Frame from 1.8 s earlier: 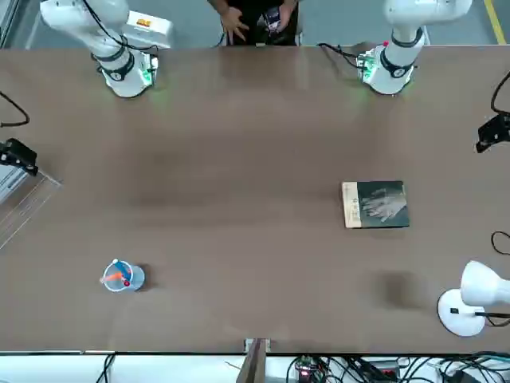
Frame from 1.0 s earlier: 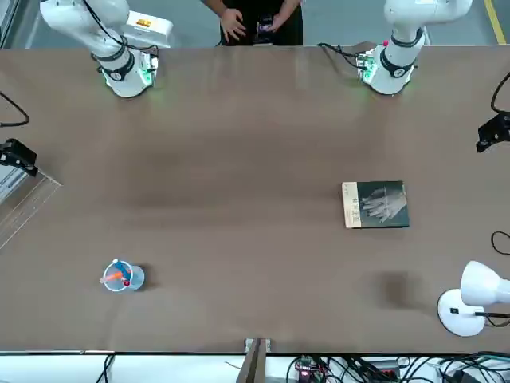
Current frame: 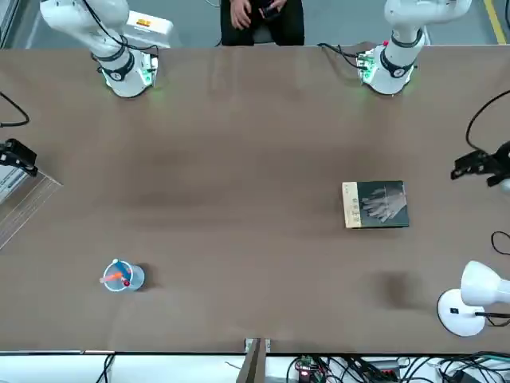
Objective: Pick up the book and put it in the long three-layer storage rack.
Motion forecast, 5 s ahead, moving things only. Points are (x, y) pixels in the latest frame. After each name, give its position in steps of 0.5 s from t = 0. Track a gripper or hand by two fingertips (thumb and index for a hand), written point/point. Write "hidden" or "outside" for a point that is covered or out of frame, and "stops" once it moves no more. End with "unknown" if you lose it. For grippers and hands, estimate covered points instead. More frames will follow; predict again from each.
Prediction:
right gripper: (452, 177)/(488, 184) (435, 195)/(464, 203) (426, 198)/(449, 207) (418, 201)/(435, 211) (412, 201)/(426, 212) (414, 199)/(424, 211) (415, 198)/(421, 211) (413, 199)/(418, 212) (410, 200)/(414, 214) (408, 202)/(411, 216) (406, 204)/(409, 217)
hand on the left: (250, 11)/(249, 25) (261, 10)/(264, 18) (260, 7)/(259, 16) (260, 5)/(255, 13) (257, 4)/(253, 13) (255, 8)/(250, 17) (258, 13)/(248, 19) stops
hand on the right: (269, 8)/(277, 11) (266, 4)/(275, 10) (269, 8)/(272, 18) (271, 13)/(269, 25) (269, 15)/(268, 25) (267, 9)/(267, 24) (267, 7)/(268, 17) outside outside outside outside

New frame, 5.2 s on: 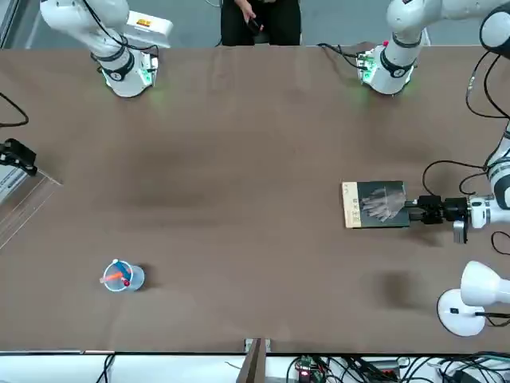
right gripper: (405, 204)/(409, 217) (403, 205)/(408, 218) (400, 206)/(406, 217) (398, 207)/(404, 217) (396, 207)/(402, 215) (396, 208)/(401, 214) stops

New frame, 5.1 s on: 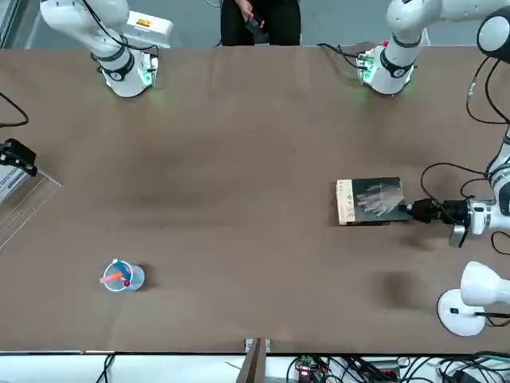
dark green book with hands on cover: (372, 201) (364, 200) (345, 200) (322, 200) (293, 200) (265, 196) (236, 188) (211, 181) (190, 177) (178, 175) (170, 175)
left gripper: (36, 176)/(30, 171) (36, 176)/(30, 171) (36, 176)/(30, 171) (36, 175)/(30, 171) (37, 175)/(31, 171) (41, 174)/(30, 172) (46, 173)/(23, 174) (49, 172)/(14, 177) (43, 179)/(17, 188) (46, 192)/(32, 204) (60, 201)/(56, 211)
right gripper: (398, 207)/(400, 211) (392, 209)/(393, 211) (375, 211)/(377, 213) (354, 212)/(356, 214) (327, 211)/(329, 213) (299, 207)/(300, 210) (268, 199)/(270, 201) (242, 190)/(244, 193) (220, 184)/(222, 187) (209, 182)/(211, 184) (200, 181)/(202, 184)

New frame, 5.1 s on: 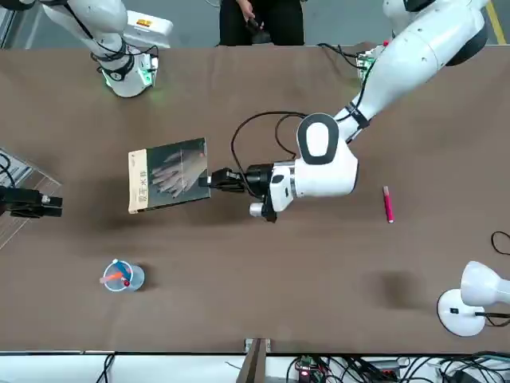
left gripper: (62, 203)/(61, 212) (73, 203)/(78, 212) (84, 201)/(94, 212) (93, 199)/(106, 209) (101, 195)/(115, 204) (107, 191)/(122, 199) (107, 186)/(124, 193) (114, 182)/(129, 190) (124, 178)/(136, 186) (133, 175)/(141, 183) (133, 170)/(140, 179)

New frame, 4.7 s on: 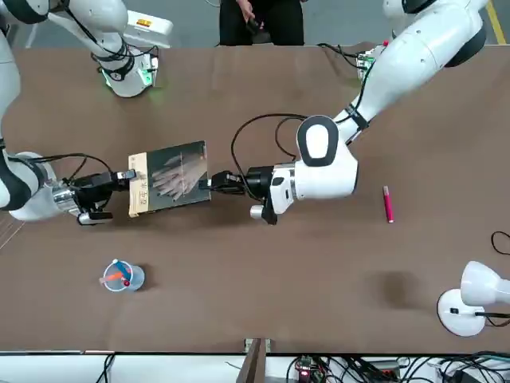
dark green book with hands on cover: (169, 179) (169, 179) (169, 179) (167, 180) (162, 184) (152, 189) (130, 191) (101, 197) (67, 201) (40, 202) (21, 200)
left gripper: (135, 174)/(142, 182) (134, 169)/(140, 177) (141, 167)/(141, 173) (143, 169)/(141, 172) (137, 171)/(135, 174) (127, 175)/(126, 178) (105, 177)/(104, 179) (77, 180)/(75, 183) (46, 184)/(44, 186) (19, 184)/(17, 187) outside
right gripper: (199, 184)/(201, 187) (199, 184)/(201, 187) (199, 184)/(201, 187) (199, 185)/(202, 188) (197, 185)/(204, 190) (197, 184)/(210, 193) (206, 190)/(223, 203) (224, 197)/(245, 210) (267, 205)/(292, 216) (310, 207)/(340, 215) (351, 211)/(380, 216)
hand on the left: (254, 16)/(247, 22) (254, 16)/(247, 22) (254, 16)/(247, 22) (254, 16)/(247, 22) (254, 16)/(247, 22) (254, 16)/(247, 22) (253, 15)/(246, 20) (253, 11)/(247, 18) (252, 5)/(247, 14) outside outside

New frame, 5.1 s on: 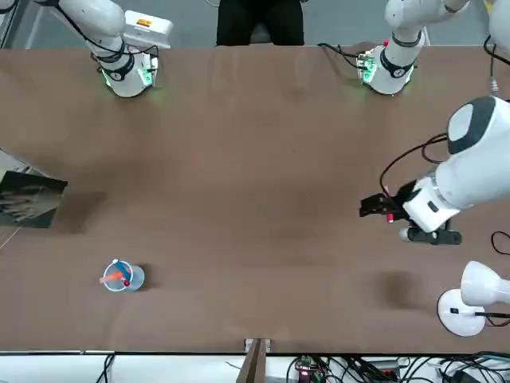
dark green book with hands on cover: (18, 199) (10, 196) (5, 195) (2, 194) (0, 195) (0, 197) (0, 198) (0, 199) (0, 203) (0, 207) (0, 211)
right gripper: (359, 213)/(388, 217) (379, 213)/(405, 216) (388, 204)/(412, 204) (410, 185)/(433, 182) (438, 177)/(477, 176) (447, 163)/(487, 160) (454, 162)/(495, 160) (461, 160)/(504, 161) (461, 160)/(503, 162) stops

